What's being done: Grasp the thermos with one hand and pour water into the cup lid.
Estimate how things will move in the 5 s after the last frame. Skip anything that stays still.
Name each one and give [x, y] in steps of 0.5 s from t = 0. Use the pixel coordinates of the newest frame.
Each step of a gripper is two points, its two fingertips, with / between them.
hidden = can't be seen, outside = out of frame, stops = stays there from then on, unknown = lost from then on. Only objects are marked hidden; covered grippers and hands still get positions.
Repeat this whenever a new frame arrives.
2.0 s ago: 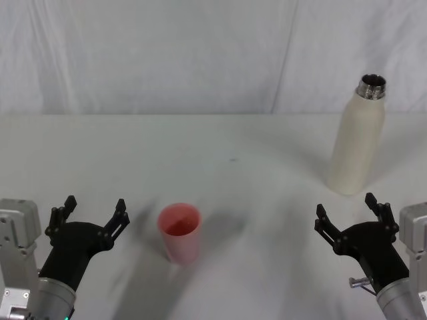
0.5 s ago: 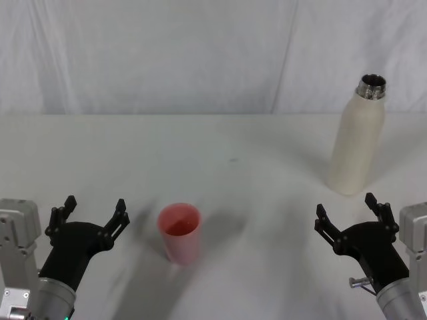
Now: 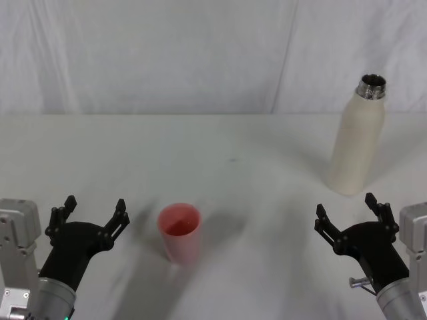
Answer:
robot's right gripper: [320, 203]/[366, 194] [320, 203]/[366, 194] [320, 203]/[366, 194] [320, 203]/[366, 194] [320, 203]/[366, 194] [320, 203]/[366, 194] [322, 196]/[367, 189] [340, 176]/[383, 172] [342, 165]/[383, 162] [336, 161]/[376, 158] [334, 160]/[373, 157]

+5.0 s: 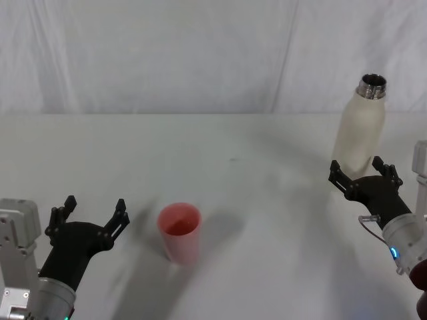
cream thermos bottle: [357, 139] [357, 139] [357, 139] [357, 139] [356, 139] [354, 137] [354, 137] [354, 137] [355, 135] [355, 128] [351, 126]
robot's right gripper: [334, 160]/[373, 157] [336, 156]/[376, 154] [337, 146]/[377, 144] [334, 145]/[372, 143] [332, 147]/[370, 145] [328, 142]/[365, 141] [328, 142]/[364, 141] [329, 142]/[364, 141] [329, 141]/[365, 139] [339, 129]/[378, 118] [326, 136]/[366, 114]

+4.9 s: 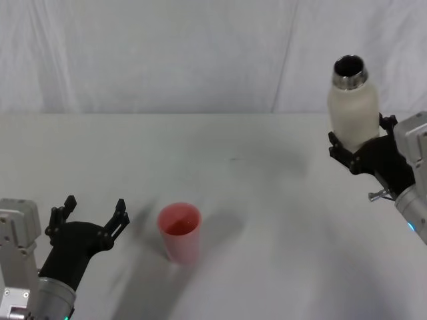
cream thermos bottle: [356, 123] [334, 139] [316, 144] [301, 147] [288, 153] [276, 157] [264, 159] [251, 163] [248, 162] [248, 163] [246, 166]
robot's right gripper: [330, 132]/[370, 112] [312, 152]/[348, 124] [299, 160]/[332, 129] [285, 164]/[316, 132] [273, 169]/[300, 135] [266, 170]/[288, 135] [258, 171]/[277, 135] [246, 175]/[261, 139] [246, 169]/[260, 133] [247, 171]/[259, 136] [247, 174]/[256, 139]

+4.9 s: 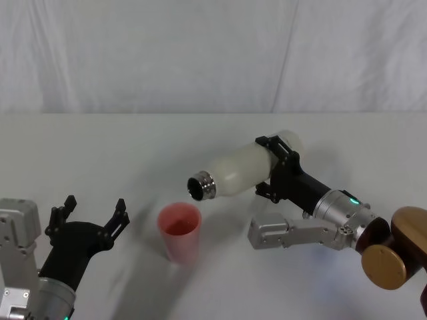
cream thermos bottle: [246, 166] [244, 167] [240, 165] [238, 163] [236, 163] [235, 166] [235, 166] [236, 165] stops
robot's right gripper: [247, 174]/[257, 139] [245, 174]/[253, 139] [241, 172]/[248, 137] [238, 169]/[245, 135] [237, 170]/[243, 135] [235, 173]/[241, 138] [237, 172]/[242, 138] [238, 170]/[243, 136] stops

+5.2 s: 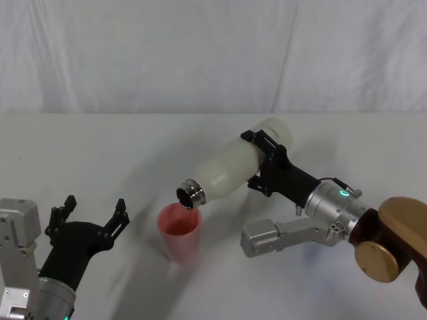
cream thermos bottle: [236, 163] [236, 163] [236, 163] [237, 163] [237, 164] [238, 164] [238, 164] [238, 163] [239, 164] [240, 163] [252, 150]
robot's right gripper: [237, 168]/[242, 134] [237, 168]/[242, 134] [237, 168]/[242, 135] [238, 169]/[243, 135] [239, 169]/[243, 135] [239, 169]/[243, 135] [239, 168]/[243, 135] [239, 168]/[243, 135] [240, 170]/[244, 136] [240, 170]/[247, 135] [246, 161]/[263, 125]

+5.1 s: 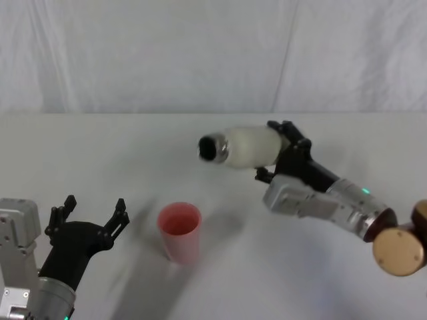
cream thermos bottle: [255, 147] [303, 117] [347, 110] [371, 124] [381, 133] [363, 133] [345, 134] [333, 136] [326, 140] stops
robot's right gripper: [250, 157]/[270, 121] [289, 126]/[324, 100] [325, 124]/[363, 109] [346, 136]/[384, 129] [353, 142]/[392, 137] [341, 142]/[379, 136] [318, 143]/[353, 137] [308, 145]/[342, 138] [302, 149]/[335, 142] stops

